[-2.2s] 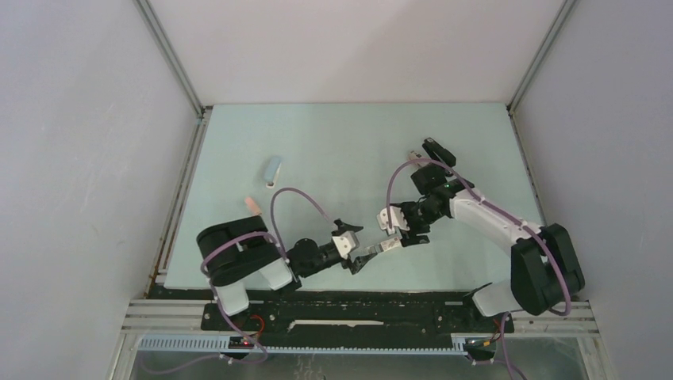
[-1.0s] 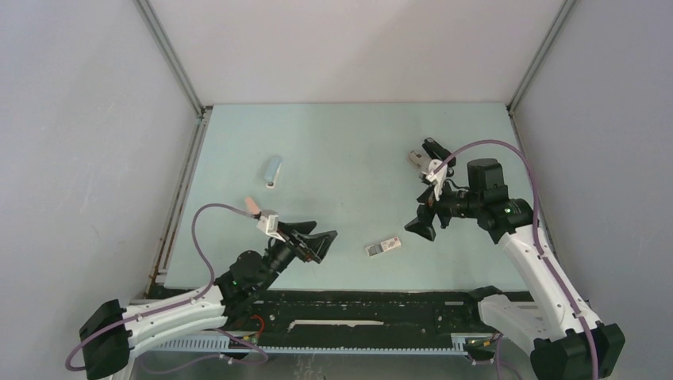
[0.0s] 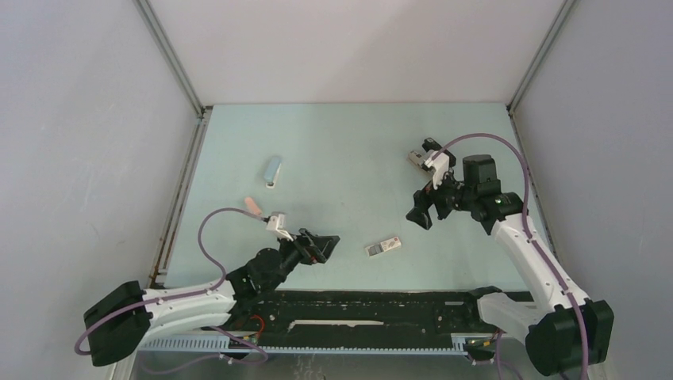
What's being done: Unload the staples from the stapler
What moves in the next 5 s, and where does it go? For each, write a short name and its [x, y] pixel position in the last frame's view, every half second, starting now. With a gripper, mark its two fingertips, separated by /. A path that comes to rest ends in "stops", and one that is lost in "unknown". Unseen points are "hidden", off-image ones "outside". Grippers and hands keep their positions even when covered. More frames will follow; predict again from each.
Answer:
robot's left gripper: [318, 235]/[337, 236] [321, 245]/[340, 243] [321, 246]/[340, 243] [322, 249]/[341, 246] [330, 249]/[346, 245] [347, 250]/[356, 247] [348, 255]/[356, 253] [351, 257]/[357, 255] [358, 255]/[363, 253] [363, 253]/[368, 252] [366, 252]/[370, 251]
robot's right gripper: [407, 216]/[424, 197] [408, 216]/[426, 200] [407, 217]/[425, 202] [408, 218]/[425, 204] [409, 222]/[426, 210] [412, 230]/[416, 227] [412, 231]/[415, 229] [412, 233]/[415, 231] [410, 235]/[413, 233] stops

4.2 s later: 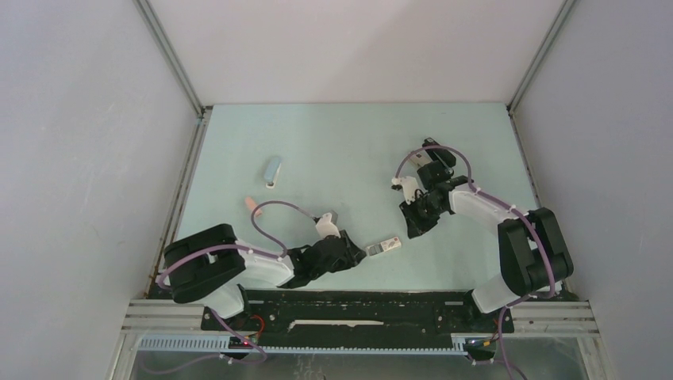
robot's right gripper: [409, 236]/[412, 234] [409, 238]/[411, 236] [408, 239]/[411, 237] [405, 242]/[408, 240] [402, 242]/[405, 239] [401, 242]/[403, 240] [399, 243]/[402, 241] stops

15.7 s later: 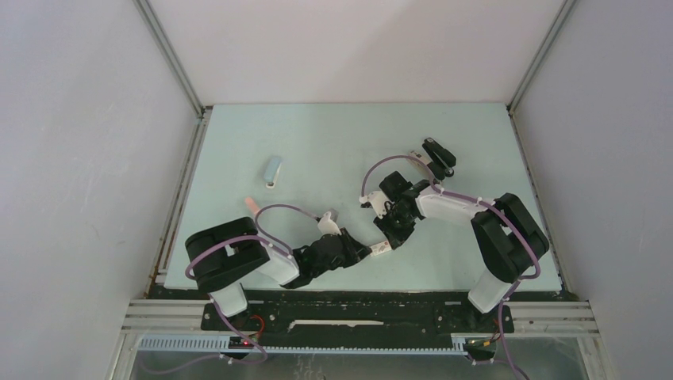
robot's left gripper: [370, 250]/[371, 249] [368, 250]/[370, 249] [368, 249]/[371, 248] [367, 252]/[370, 251] [369, 251]/[372, 250] [371, 250]/[373, 249] [370, 249]/[373, 248] [358, 249]/[365, 247] [343, 242]/[356, 240] [315, 234]/[337, 233] [295, 221]/[318, 219]
robot's right gripper: [393, 248]/[395, 245] [393, 248]/[395, 245] [393, 248]/[395, 245] [393, 248]/[395, 245] [392, 248]/[394, 245] [391, 249]/[393, 246] [391, 249]/[393, 246] [393, 247]/[395, 244] [400, 239]/[403, 236] [409, 221]/[413, 218] [422, 205]/[428, 199]

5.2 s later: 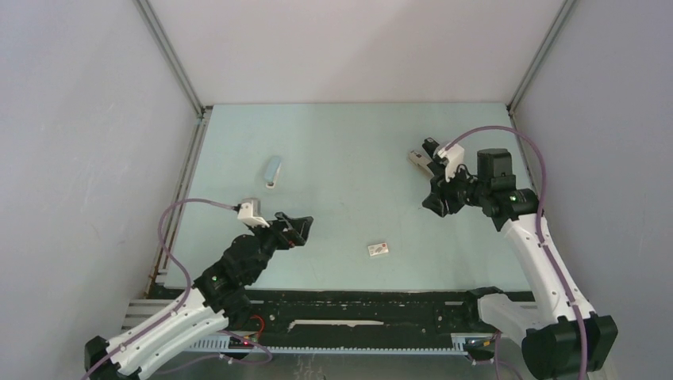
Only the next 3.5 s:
robot's left gripper: [287, 219]/[310, 217] [276, 212]/[302, 211] [262, 199]/[290, 200] [246, 199]/[277, 200] [243, 199]/[274, 200] [247, 194]/[277, 193] stops
robot's right gripper: [424, 203]/[433, 195] [422, 199]/[439, 182] [423, 191]/[444, 170] [421, 192]/[440, 171] [423, 188]/[444, 169] [428, 179]/[452, 164] stops

